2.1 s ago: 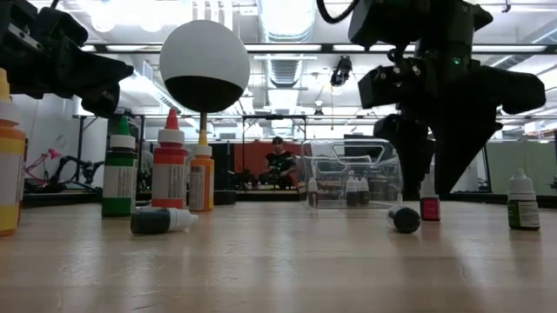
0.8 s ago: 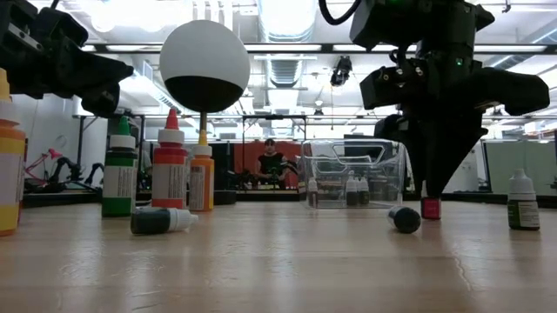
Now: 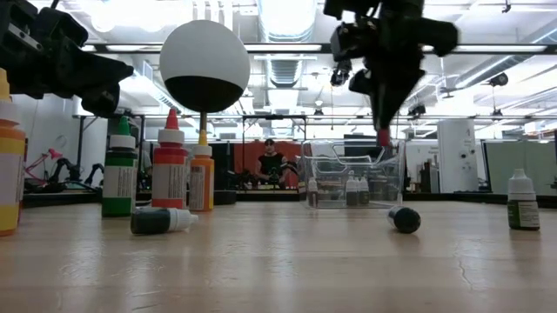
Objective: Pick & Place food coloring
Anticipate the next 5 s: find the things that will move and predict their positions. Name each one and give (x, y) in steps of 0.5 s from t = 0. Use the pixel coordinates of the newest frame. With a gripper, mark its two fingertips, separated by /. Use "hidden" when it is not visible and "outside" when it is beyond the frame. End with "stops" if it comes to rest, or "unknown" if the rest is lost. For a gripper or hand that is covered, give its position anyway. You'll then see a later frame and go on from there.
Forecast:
small red food coloring bottle: (383, 133) (358, 116) (361, 123) hidden hidden hidden hidden hidden hidden hidden hidden
robot's right gripper: (383, 127)/(380, 128) (357, 110)/(356, 111) (360, 120)/(359, 121) (358, 147)/(358, 148) (347, 169)/(347, 169) (346, 188)/(347, 187) (346, 187)/(347, 186) (349, 173)/(351, 173) (360, 125)/(360, 129) (403, 82)/(399, 93) (451, 38)/(434, 59)

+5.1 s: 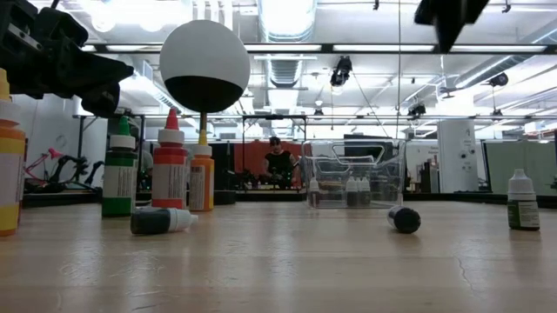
small green food coloring bottle: (522, 202) (522, 202) (522, 202) (522, 202) (522, 202) (522, 202) (523, 198) (525, 190) (494, 131) (458, 51) (410, 49)
robot's right gripper: (469, 26)/(446, 51) outside/(510, 16) outside/(507, 60) outside/(502, 143) outside/(503, 191) (554, 201)/(500, 197) (541, 200)/(505, 197) (528, 198)/(517, 197) (500, 131)/(490, 133) (458, 40)/(450, 45) (403, 36)/(399, 39)

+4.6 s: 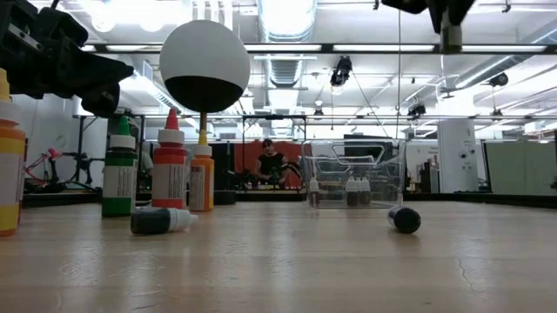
small green food coloring bottle: (451, 31) (395, 55) (369, 97) (354, 134) (345, 151) (338, 167) (343, 189) stops
robot's right gripper: (452, 27)/(444, 32) (393, 48)/(390, 50) (368, 94)/(367, 95) (354, 132)/(354, 133) (344, 163)/(345, 163) (337, 173)/(337, 173) (346, 186)/(346, 186) (346, 187)/(347, 187) (341, 169)/(343, 168) (335, 118)/(340, 120) (345, 74)/(351, 81)

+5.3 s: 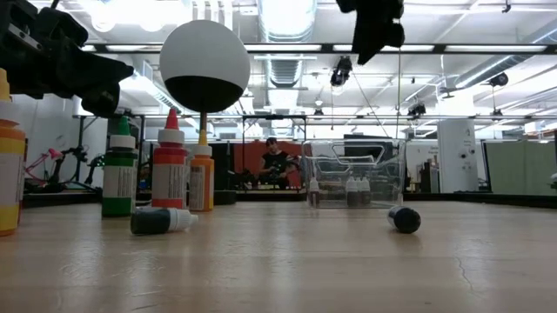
small dark blue food coloring bottle: (404, 219) (404, 219) (404, 219) (404, 219) (404, 219) (404, 219) (404, 219) (404, 219) (404, 219) (404, 219) (393, 210)
robot's right gripper: (355, 54)/(360, 64) (374, 26)/(379, 41) (409, 33)/(423, 48) (396, 84)/(425, 95) (382, 133)/(420, 134) (366, 175)/(407, 173) (371, 204)/(412, 202) (369, 213)/(411, 213) (372, 220)/(413, 220) (387, 222)/(403, 222) (379, 213)/(389, 214)

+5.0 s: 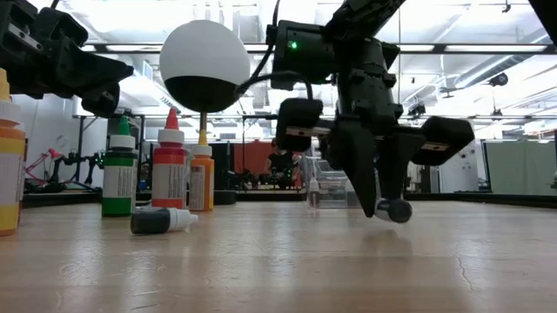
small dark blue food coloring bottle: (393, 210) (386, 165) (369, 108) (356, 73) (339, 83) (320, 103) (315, 129) (316, 150) (313, 163) (310, 174) (308, 180)
robot's right gripper: (379, 213)/(389, 214) (368, 169)/(377, 171) (349, 108)/(353, 112) (346, 64)/(348, 68) (330, 76)/(331, 79) (313, 97)/(314, 99) (312, 121)/(312, 122) (311, 147)/(311, 148) (311, 158)/(311, 159) (308, 168)/(308, 168) (306, 176)/(306, 176)

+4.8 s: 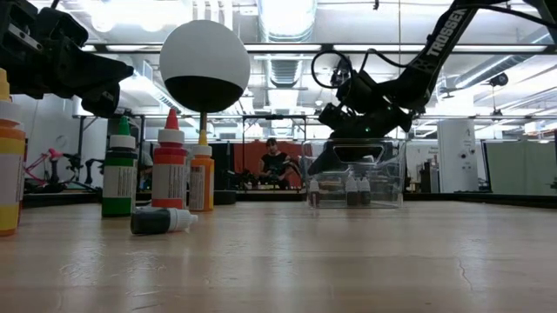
small dark blue food coloring bottle: (308, 179) (309, 180) (310, 183) (311, 187) stops
robot's right gripper: (306, 173)/(306, 173) (306, 176)/(306, 176) (306, 176)/(306, 177) (307, 180)/(307, 180) (308, 183)/(308, 184) (308, 180)/(308, 182) (313, 148)/(312, 151) (318, 82)/(317, 90) (334, 24)/(318, 39) (340, 103)/(316, 111) (291, 121)/(273, 122)

